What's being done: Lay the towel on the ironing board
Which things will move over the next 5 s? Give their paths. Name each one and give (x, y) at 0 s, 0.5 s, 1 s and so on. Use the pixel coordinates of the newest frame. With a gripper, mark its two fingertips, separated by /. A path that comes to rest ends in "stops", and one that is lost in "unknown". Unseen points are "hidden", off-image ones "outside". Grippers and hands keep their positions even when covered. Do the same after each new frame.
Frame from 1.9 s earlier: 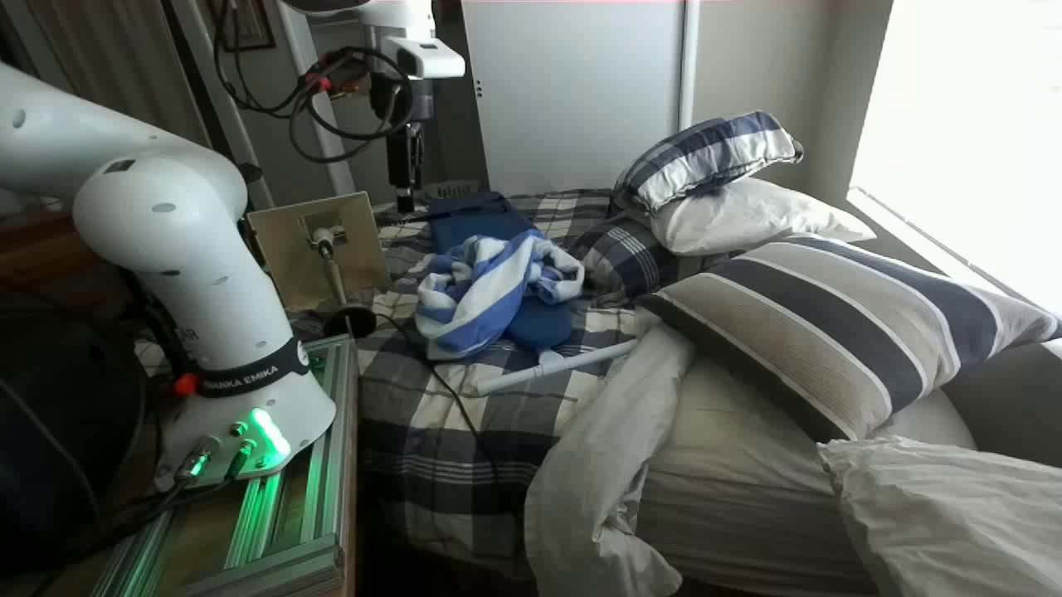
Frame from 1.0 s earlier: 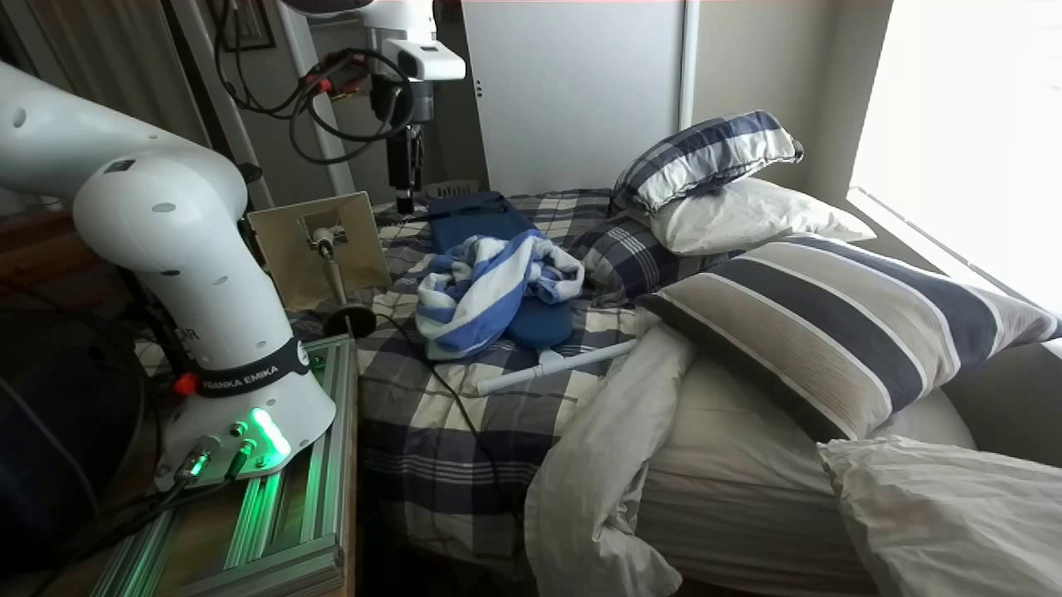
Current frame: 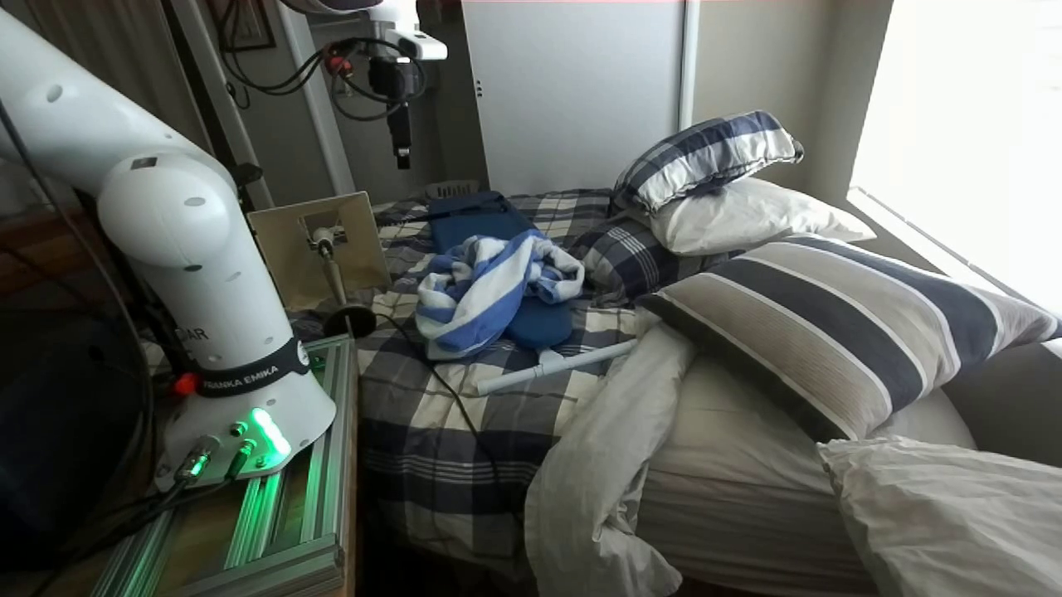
gripper: (406, 168)/(402, 156) (406, 181)/(396, 172) (409, 178)/(399, 169) (407, 185)/(400, 175) (387, 206)/(397, 196) (429, 231)/(438, 217) (446, 254)/(452, 241) (448, 254)/(454, 242) (443, 260)/(447, 248) (437, 270)/(441, 257) (434, 274)/(437, 266)

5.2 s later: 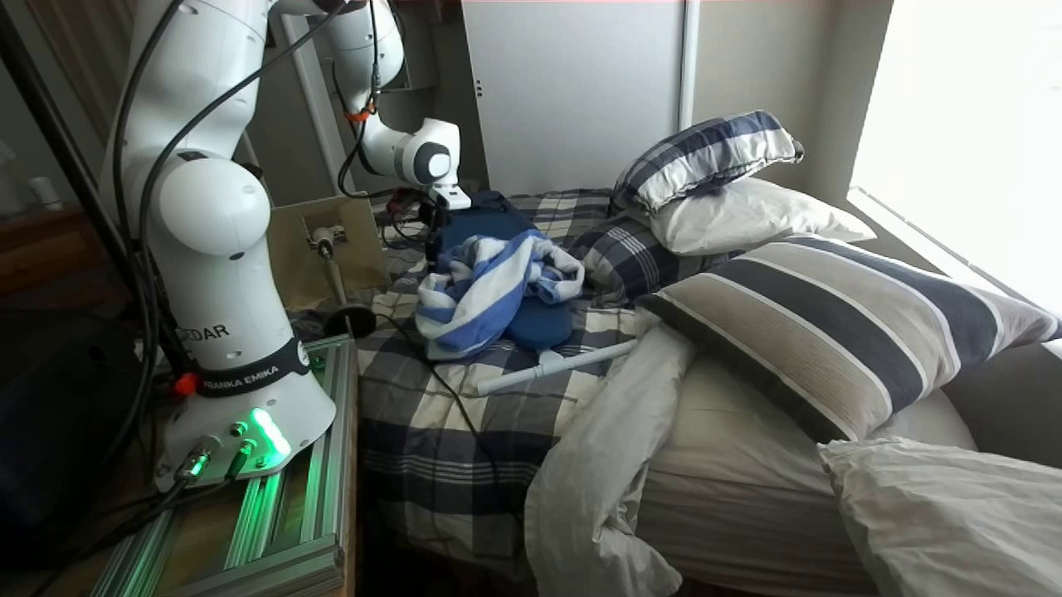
blue and white striped towel: (491, 290) (491, 290) (491, 284) (493, 254) (491, 240) (493, 222) (495, 204) (496, 191) (497, 201) (500, 217) (504, 239)
gripper: (433, 272)/(435, 266) (435, 263)/(436, 262) (462, 222)/(462, 221) (475, 135)/(475, 134) (473, 116)/(472, 115) (471, 106)/(470, 105) (465, 40)/(464, 39) (446, 12)/(445, 12) (447, 29)/(445, 29) (456, 65)/(453, 65) (459, 92)/(444, 97)

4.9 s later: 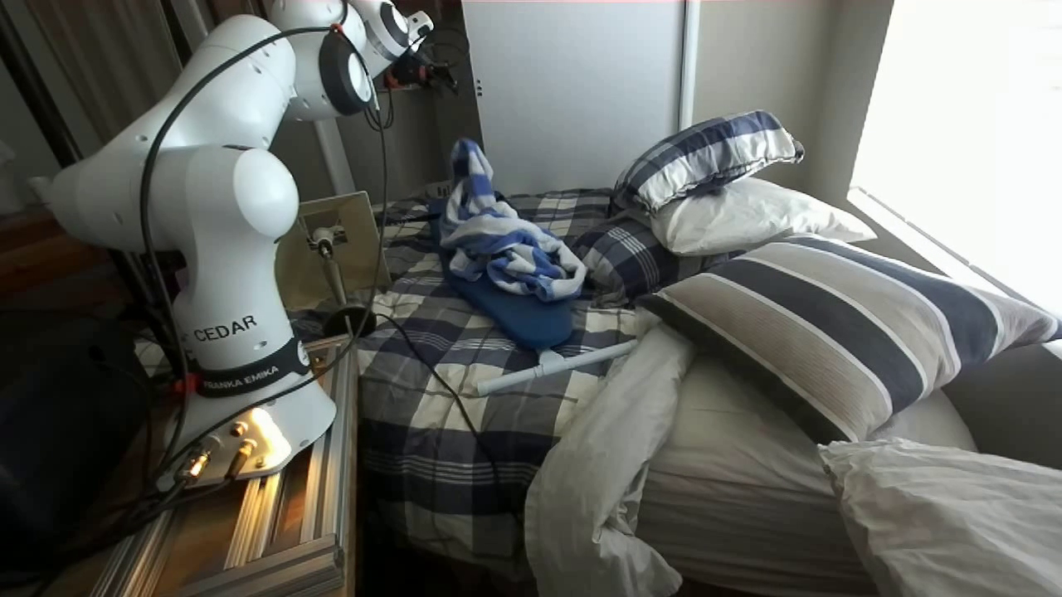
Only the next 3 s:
gripper: (458, 89)/(445, 91) (477, 85)/(455, 97) (502, 66)/(479, 73) (497, 74)/(471, 76) (497, 104)/(470, 107) (493, 129)/(466, 131) (492, 151)/(466, 153)

